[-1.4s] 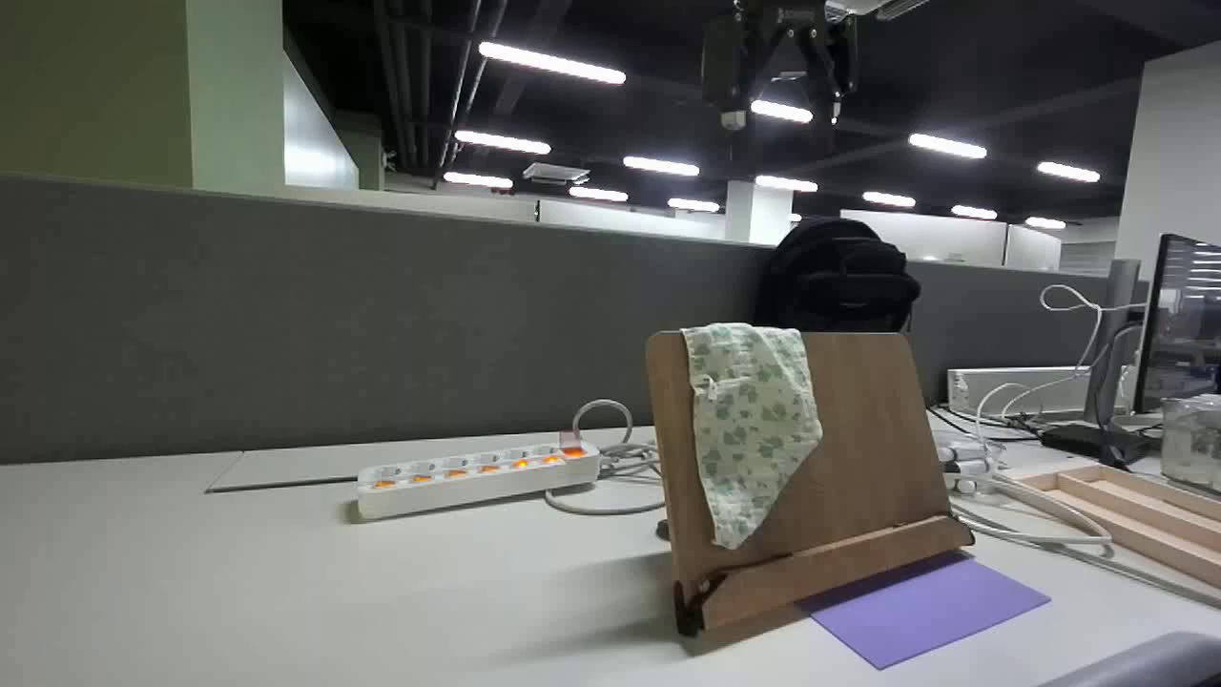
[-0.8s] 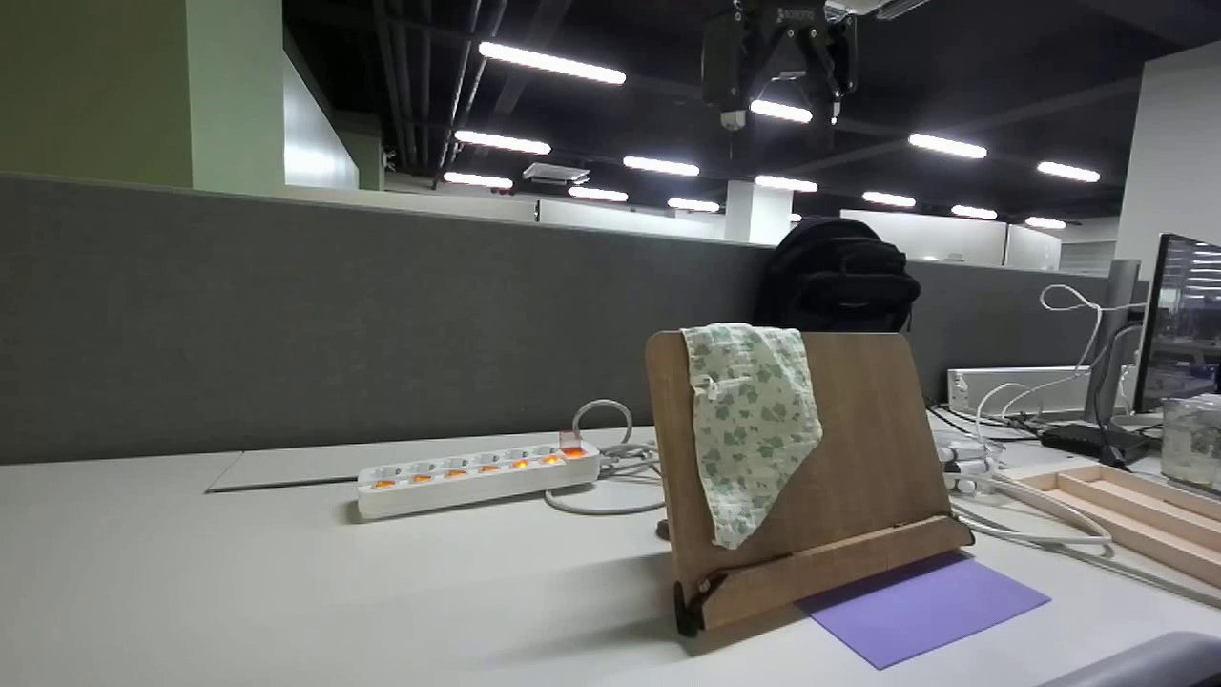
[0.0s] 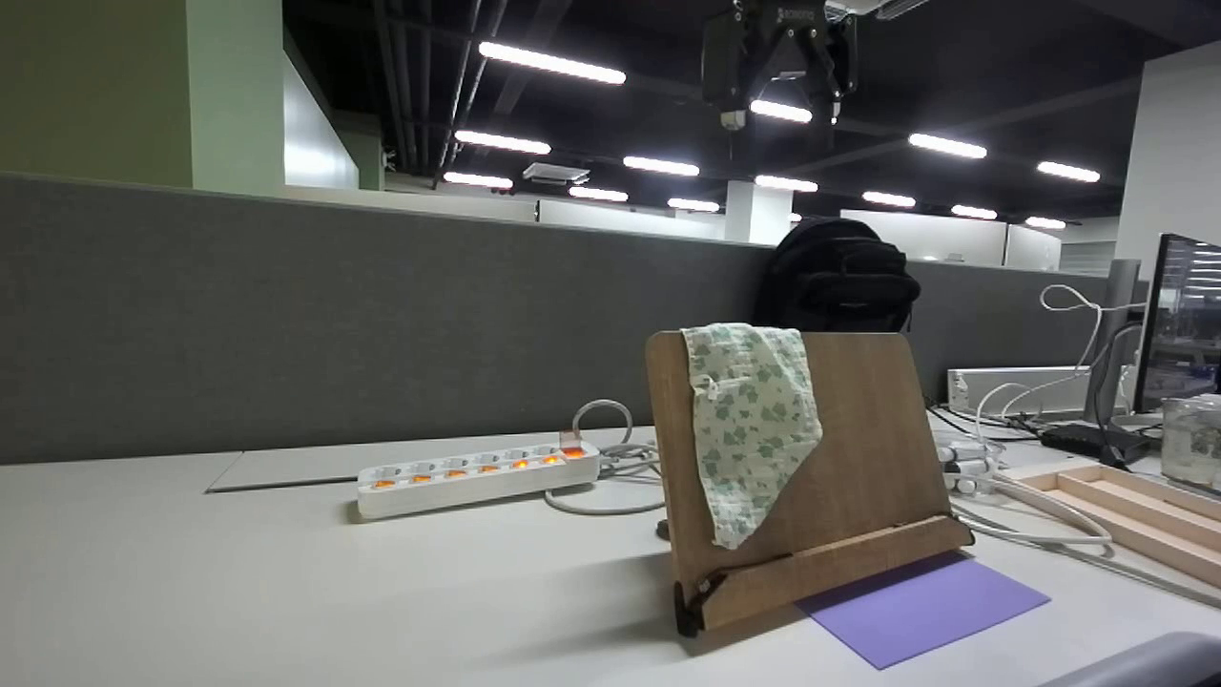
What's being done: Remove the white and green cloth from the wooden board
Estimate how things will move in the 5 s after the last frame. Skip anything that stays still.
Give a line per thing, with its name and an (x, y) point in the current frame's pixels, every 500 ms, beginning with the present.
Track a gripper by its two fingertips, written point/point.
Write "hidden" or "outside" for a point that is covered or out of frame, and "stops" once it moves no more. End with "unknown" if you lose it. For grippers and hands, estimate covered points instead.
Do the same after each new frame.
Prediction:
white and green patterned cloth: (748, 416) (748, 416) (748, 416) (748, 416) (748, 416) (748, 416) (743, 414) (713, 403) (639, 412) (555, 499) (510, 570)
black robot gripper: (738, 155)/(832, 147) (724, 203)/(808, 196) (710, 251)/(784, 246) (698, 297)/(763, 294) (724, 319)/(786, 317) (734, 340)/(780, 337) (739, 344)/(761, 342) (706, 323)/(714, 321) (619, 318)/(627, 316) (551, 379)/(559, 377) (506, 444)/(519, 439)

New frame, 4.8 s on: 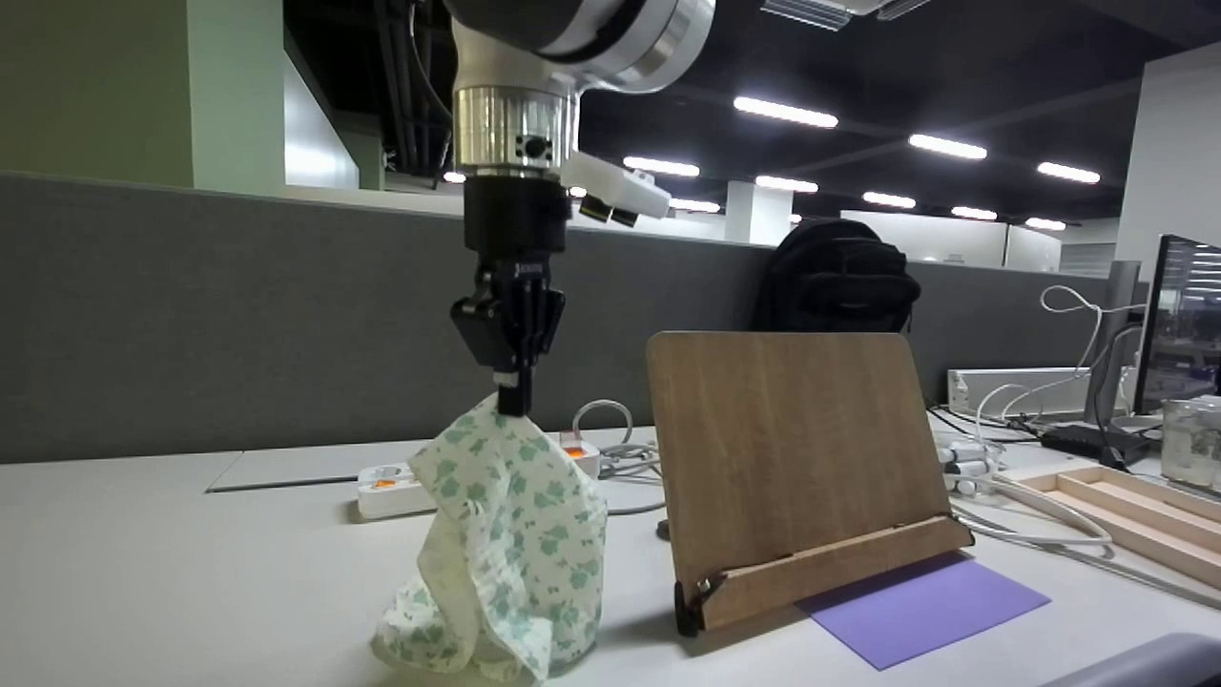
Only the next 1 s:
white and green patterned cloth: (504, 552) (519, 595) (521, 614)
black robot gripper: (509, 416)/(519, 414) (501, 480)/(520, 471) (490, 471)/(542, 443)

